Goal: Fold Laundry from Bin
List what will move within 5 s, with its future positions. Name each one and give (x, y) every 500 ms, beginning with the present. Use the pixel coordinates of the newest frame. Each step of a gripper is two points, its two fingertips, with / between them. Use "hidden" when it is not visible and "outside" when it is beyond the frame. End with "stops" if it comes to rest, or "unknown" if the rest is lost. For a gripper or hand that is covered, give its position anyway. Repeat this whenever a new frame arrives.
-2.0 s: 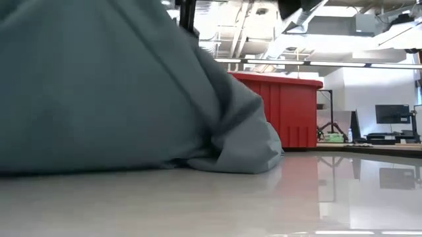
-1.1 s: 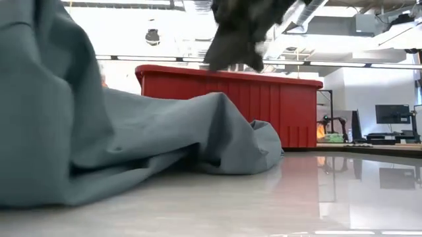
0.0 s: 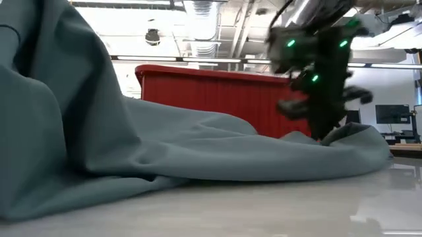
grey-teal cloth: (132, 135) (138, 138) (145, 141) (152, 144) (152, 144) (152, 144) (152, 144) (167, 138) (182, 133) (177, 141) (169, 146)
left gripper: outside outside outside outside outside outside outside outside (43, 102)/(56, 99) (53, 113)/(68, 109) (58, 115)/(72, 112)
right gripper: (315, 141)/(322, 141) (314, 130)/(321, 130) (312, 119)/(320, 119) (311, 108)/(320, 109) (320, 120)/(332, 121) (329, 133)/(345, 134) (338, 145)/(357, 146) outside outside outside (361, 83)/(380, 84)

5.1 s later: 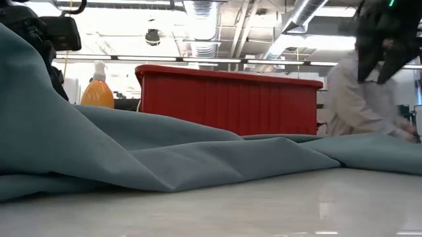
left gripper: (58, 115)/(73, 112) (59, 116)/(74, 113) (65, 118)/(78, 115) (58, 117)/(72, 113) (42, 117)/(55, 114) (34, 118)/(48, 115) (32, 118)/(45, 115) stops
right gripper: (361, 83)/(380, 84) (317, 132)/(329, 136) (329, 146)/(336, 147) (327, 112)/(332, 113) (333, 87)/(336, 88) (358, 115)/(364, 116) (362, 135)/(378, 134) (350, 136)/(370, 132) (349, 146)/(363, 144) (346, 140)/(352, 140) (335, 123)/(338, 123)

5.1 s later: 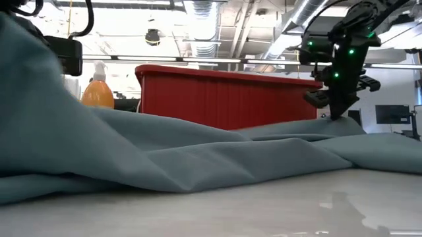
grey-teal cloth: (171, 144) (165, 144) (165, 144) (165, 144) (167, 143) (175, 141) (184, 139) (189, 137) (178, 135) (170, 135) (169, 138)
left gripper: (30, 120)/(44, 117) (29, 121)/(42, 118) (29, 117)/(42, 114) (30, 113)/(43, 110) (34, 112)/(47, 109) (45, 106)/(60, 103) (57, 100)/(72, 97) (66, 95)/(82, 92) outside outside outside
right gripper: (332, 120)/(336, 120) (330, 123)/(340, 122) (322, 88)/(337, 92) (377, 37)/(414, 56) outside outside outside (375, 33)/(379, 33) (352, 52)/(356, 52) (338, 70)/(341, 70) (334, 76)/(338, 76)

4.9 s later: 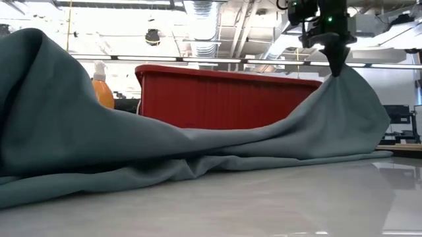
grey-teal cloth: (169, 138) (169, 138) (168, 139) (166, 141) (178, 141) (184, 143) (169, 147) (160, 143) (159, 145) stops
right gripper: (334, 76)/(338, 76) (334, 76)/(338, 76) (333, 75)/(336, 75) (332, 73)/(335, 73) (372, 37)/(376, 37) outside outside (321, 44)/(325, 45) outside outside outside

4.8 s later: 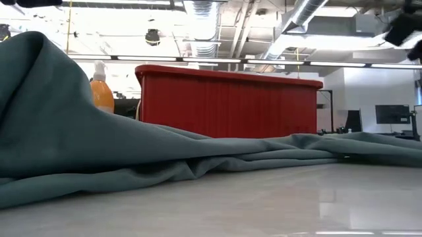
grey-teal cloth: (158, 147) (158, 147) (158, 147) (158, 147) (158, 147) (158, 147) (164, 141) (168, 123) (163, 103) (146, 108) (137, 124)
left gripper: outside outside outside outside (7, 122)/(23, 122) (15, 130)/(23, 130) (18, 80)/(21, 80) outside outside outside outside
right gripper: outside (415, 139)/(421, 136) (410, 149)/(420, 147) (413, 148)/(419, 147) (417, 146)/(421, 145) (417, 144)/(421, 143) (385, 117)/(388, 117) (364, 97)/(367, 97) (361, 84)/(365, 84) (344, 82)/(347, 82) (326, 113)/(329, 113)

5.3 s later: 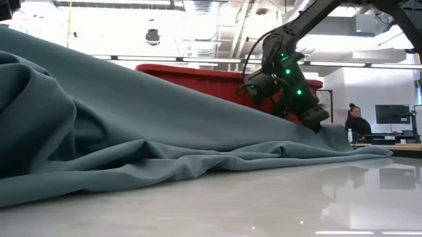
grey-teal cloth: (132, 134) (129, 145) (127, 151) (127, 151) (127, 151) (127, 151) (131, 150) (134, 148) (134, 149) (133, 152) (133, 153)
right gripper: (315, 132)/(318, 132) (313, 117)/(317, 117) (332, 109)/(344, 107) (353, 134)/(371, 132) (363, 147)/(381, 146) (365, 147)/(379, 148) (365, 133)/(372, 132) (370, 128)/(374, 127) (374, 133)/(379, 131) (377, 135)/(382, 134) (380, 126)/(386, 124)

